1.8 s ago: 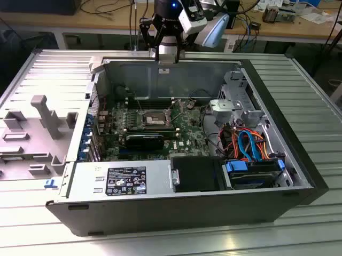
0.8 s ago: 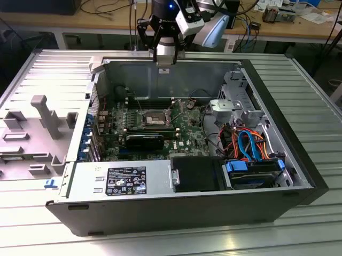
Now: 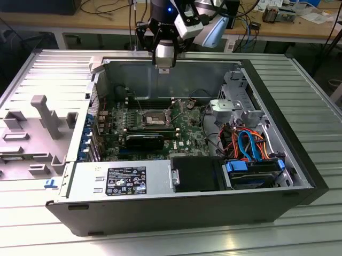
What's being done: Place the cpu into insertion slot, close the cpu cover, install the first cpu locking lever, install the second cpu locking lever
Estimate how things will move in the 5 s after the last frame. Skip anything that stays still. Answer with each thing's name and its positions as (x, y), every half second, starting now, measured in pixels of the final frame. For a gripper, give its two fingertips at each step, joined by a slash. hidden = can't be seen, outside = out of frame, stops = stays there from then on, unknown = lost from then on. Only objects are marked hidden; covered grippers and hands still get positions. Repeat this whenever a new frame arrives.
silver square CPU: (164, 63) (164, 64) (164, 64) (163, 65) (163, 66) (163, 67) (163, 68) (163, 68) (163, 70) (162, 71) (162, 73)
gripper: (172, 64)/(155, 63) (172, 65)/(155, 64) (172, 66)/(155, 65) (172, 67)/(155, 66) (171, 68)/(154, 67) (171, 69)/(154, 68) (171, 70)/(154, 69) (171, 71)/(154, 70) (171, 71)/(154, 71) stops

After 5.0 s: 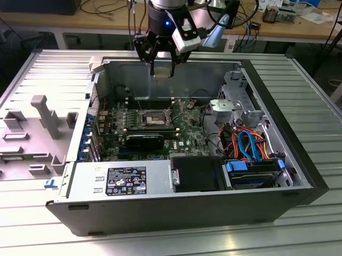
silver square CPU: (162, 73) (162, 74) (162, 75) (162, 77) (162, 78) (162, 79) (162, 81) (161, 82) (161, 84) stops
gripper: (170, 74)/(153, 73) (170, 75)/(153, 74) (170, 77)/(153, 76) (170, 78)/(153, 77) (170, 80)/(153, 79) (170, 81)/(153, 80) (170, 82)/(153, 81) (170, 83)/(153, 83) (170, 85)/(153, 84) stops

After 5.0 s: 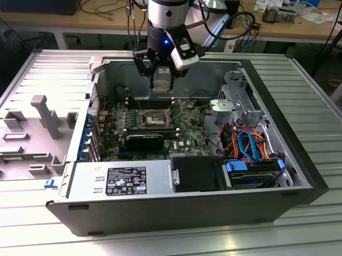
silver square CPU: (161, 86) (161, 87) (161, 88) (161, 89) (161, 89) (161, 90) (161, 91) (161, 92) (161, 93) stops
gripper: (170, 87)/(153, 87) (170, 88)/(153, 87) (170, 89)/(153, 88) (169, 90)/(153, 89) (169, 91)/(153, 90) (169, 91)/(153, 91) (169, 93)/(153, 92) (169, 93)/(153, 93) (169, 94)/(153, 94) stops

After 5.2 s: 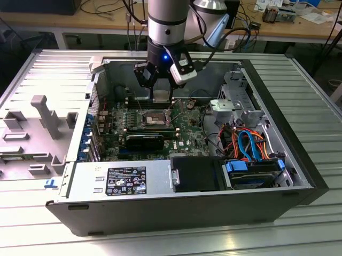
silver square CPU: (161, 97) (161, 98) (161, 99) (160, 101) (160, 102) stops
gripper: (169, 97)/(153, 97) (169, 98)/(153, 98) (169, 100)/(153, 99) (169, 101)/(153, 101) (167, 103)/(151, 103) (167, 104)/(151, 105) stops

